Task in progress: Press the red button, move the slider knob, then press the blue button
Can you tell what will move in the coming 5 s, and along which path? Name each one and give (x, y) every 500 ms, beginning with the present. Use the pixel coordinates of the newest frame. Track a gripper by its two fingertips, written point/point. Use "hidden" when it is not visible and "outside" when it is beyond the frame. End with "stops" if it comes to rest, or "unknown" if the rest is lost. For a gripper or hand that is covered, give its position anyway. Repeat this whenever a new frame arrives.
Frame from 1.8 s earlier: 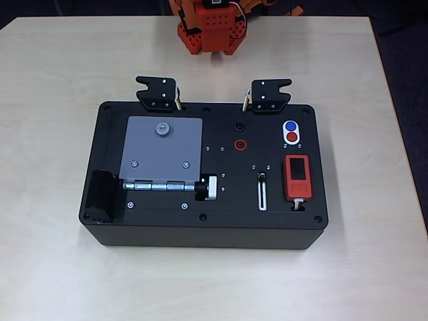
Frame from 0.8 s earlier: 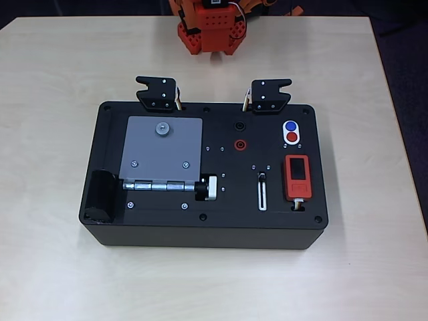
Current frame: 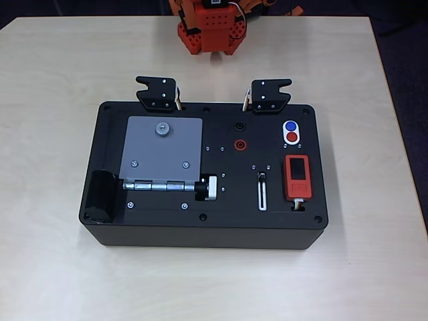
gripper: outside outside outside outside outside outside outside outside (264, 43)/(248, 47) (260, 71)/(241, 75) (254, 84)/(228, 87)

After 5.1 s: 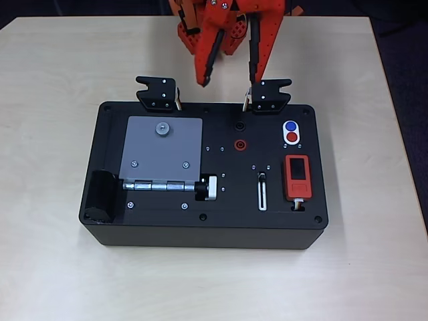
gripper: (251, 85)/(210, 89) (240, 83)/(166, 88) (248, 73)/(145, 84) (282, 72)/(174, 86) (306, 87)/(199, 104) (300, 103)/(197, 117) (296, 108)/(196, 122) (292, 119)/(193, 131) (293, 115)/(194, 128) (298, 112)/(199, 127) (297, 111)/(198, 125)

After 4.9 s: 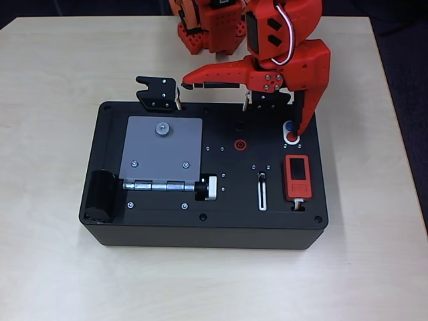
gripper: (298, 111)/(198, 126) (296, 110)/(197, 125) (295, 113)/(197, 127) (295, 113)/(197, 127) (295, 114)/(197, 128) (295, 109)/(191, 127) (295, 110)/(187, 129) (278, 141)/(213, 148) (264, 161)/(264, 161) (278, 159)/(278, 159) (268, 164)/(268, 164)

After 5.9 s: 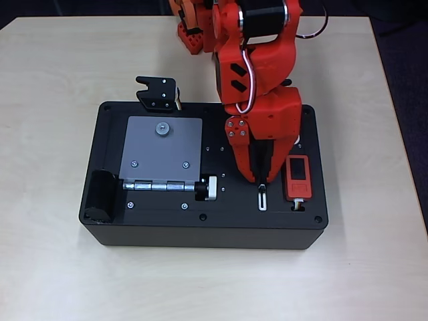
black slider knob: (262, 188) (262, 195) (263, 203) stops
gripper: (267, 180)/(267, 180) (266, 191)/(266, 191) (266, 198)/(266, 198) (266, 200)/(266, 200) (271, 186)/(271, 186) (289, 148)/(289, 148) (315, 108)/(211, 124) (332, 93)/(224, 112) (305, 93)/(203, 103) (297, 96)/(199, 104) (294, 100)/(197, 107)

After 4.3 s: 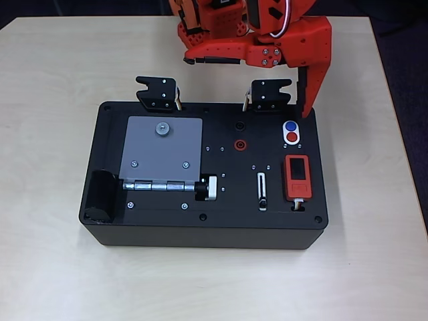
gripper: (301, 93)/(201, 103) (296, 99)/(199, 107) (293, 101)/(196, 109) (293, 102)/(197, 110) (292, 104)/(197, 112) (293, 104)/(197, 112) (293, 106)/(198, 114) (293, 100)/(194, 110) (293, 109)/(223, 118) (292, 92)/(291, 92) (276, 63)/(276, 63)

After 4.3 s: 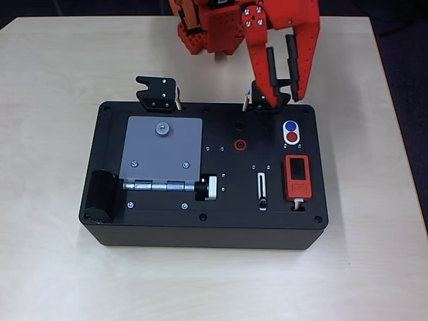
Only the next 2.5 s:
gripper: (295, 102)/(288, 103) (280, 75)/(280, 75) (275, 54)/(275, 54) (278, 51)/(277, 51) (271, 33)/(271, 33) outside

